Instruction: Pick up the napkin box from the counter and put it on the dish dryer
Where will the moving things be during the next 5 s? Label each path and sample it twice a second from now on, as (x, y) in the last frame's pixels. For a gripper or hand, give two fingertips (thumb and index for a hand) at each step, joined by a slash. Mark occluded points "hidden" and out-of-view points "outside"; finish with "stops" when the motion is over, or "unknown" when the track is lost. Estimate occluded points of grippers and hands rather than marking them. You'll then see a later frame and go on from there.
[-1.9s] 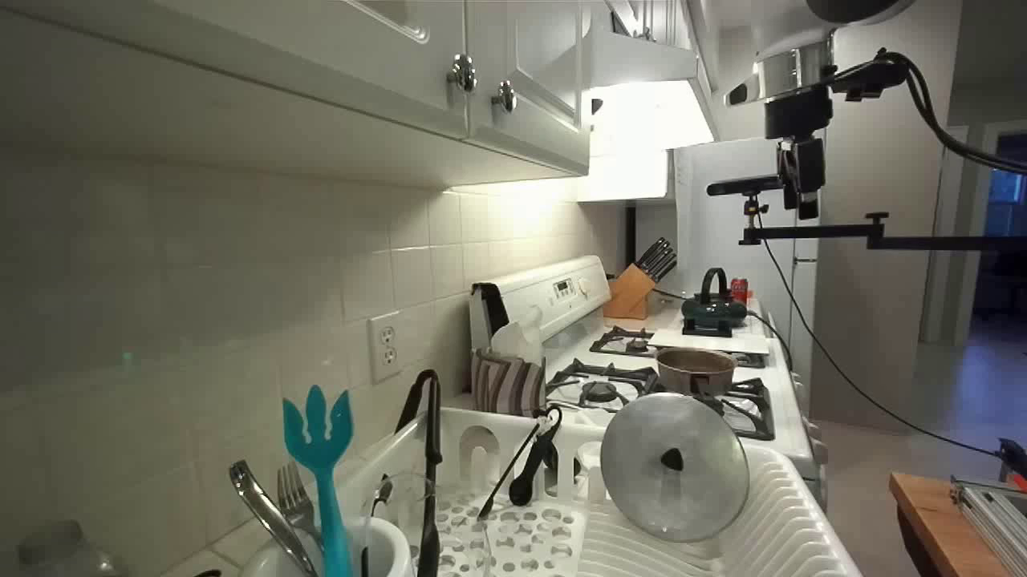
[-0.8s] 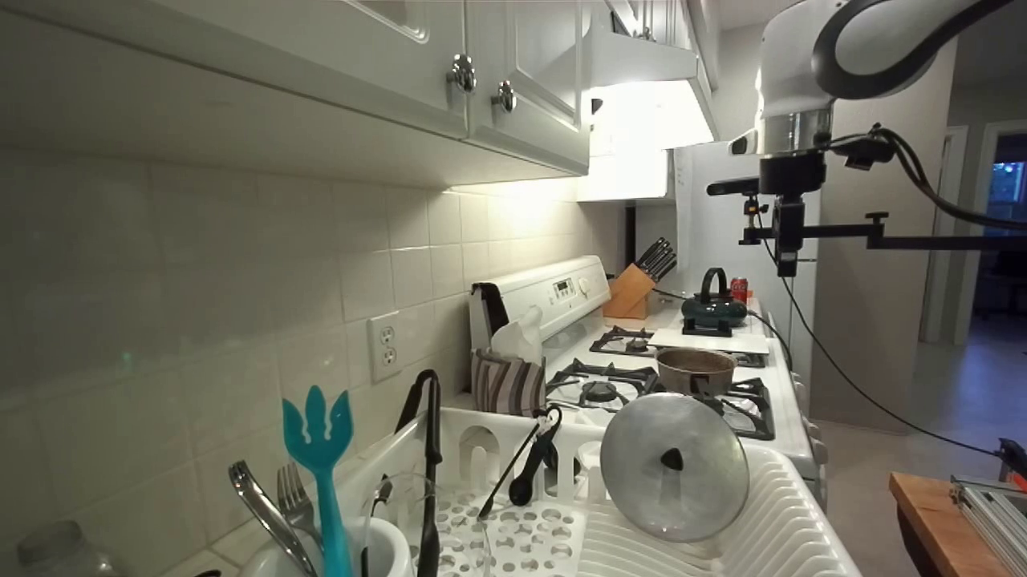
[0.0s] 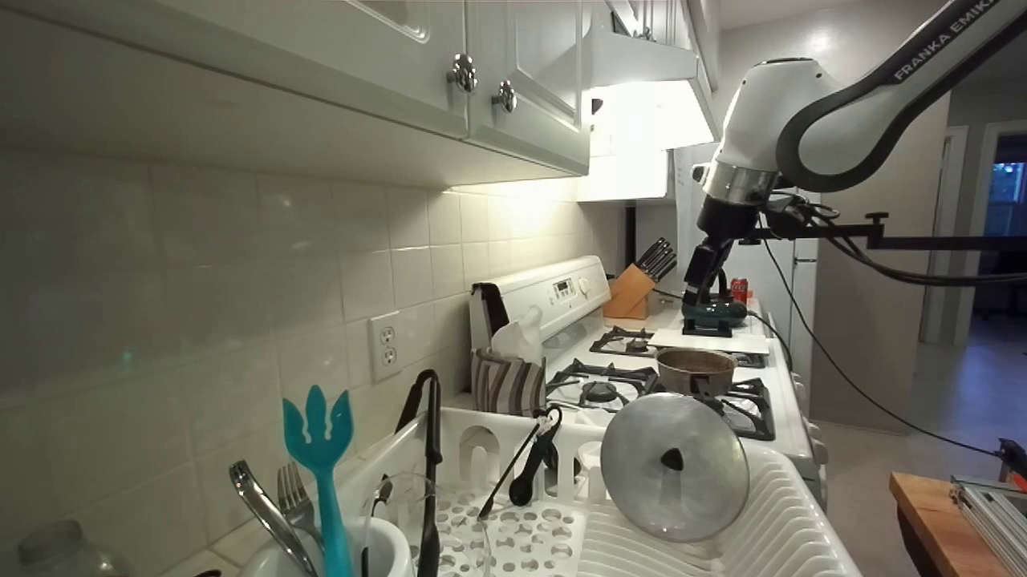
striped napkin box: (509, 381) (509, 381) (509, 381) (509, 381) (509, 381) (509, 381) (509, 381) (515, 378) (535, 380) (570, 344) (595, 323)
human hand: outside (1005, 292)/(988, 306) (1012, 278)/(999, 293) (1017, 265)/(1007, 282) (990, 281)/(981, 299) (970, 299)/(960, 317) (982, 296)/(972, 312) outside outside outside outside
gripper: (707, 285)/(691, 303) (684, 295)/(658, 307) (624, 319)/(588, 324) (601, 322)/(564, 328) (583, 332)/(544, 335) (561, 340)/(522, 340) (544, 356)/(508, 358) (538, 357)/(522, 359) (553, 365)/(550, 366) (589, 327)/(587, 327) (610, 297)/(608, 297)

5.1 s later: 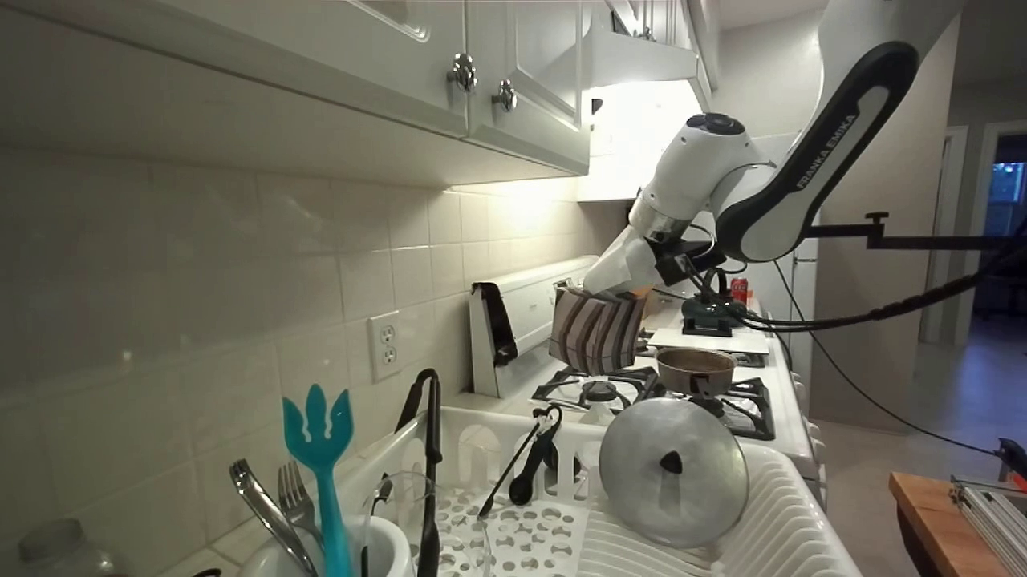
striped napkin box: (599, 321) (589, 325) (586, 291) (632, 219) (684, 256) (651, 382) (571, 410) (537, 484) (491, 534) (487, 550) (541, 558)
gripper: (611, 301)/(609, 302) (598, 318)/(596, 319) (570, 269)/(569, 270) (605, 178)/(604, 178) (667, 250)/(667, 251) (612, 346)/(612, 348) (533, 359)/(533, 362) (518, 421)/(517, 424) (486, 468)/(484, 472) (481, 476)/(470, 504) (536, 465)/(528, 523)

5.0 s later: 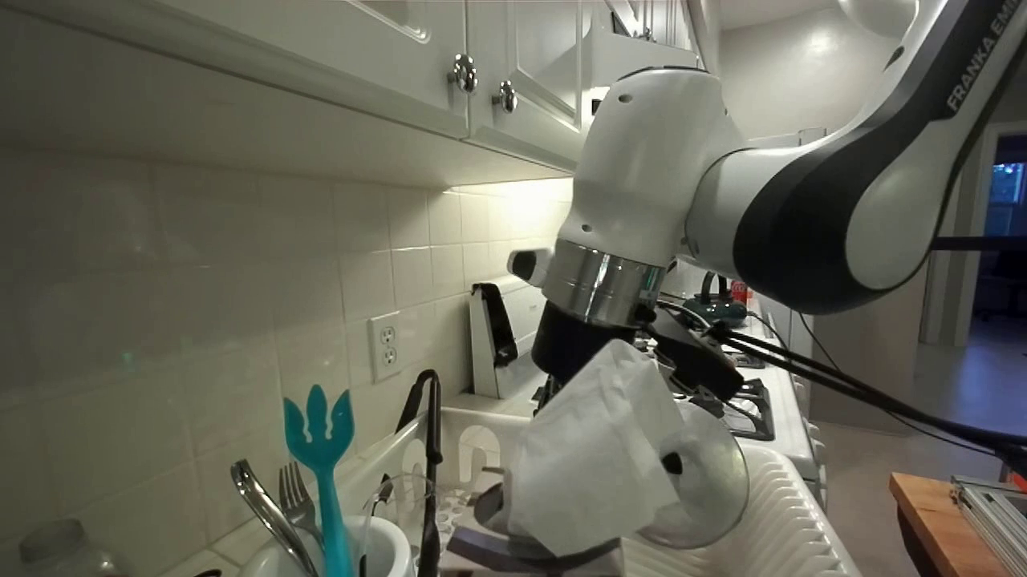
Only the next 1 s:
striped napkin box: (541, 558) (518, 545) (496, 532)
gripper: (536, 465)/(528, 523) (552, 412)/(546, 449) (612, 354)/(625, 367)

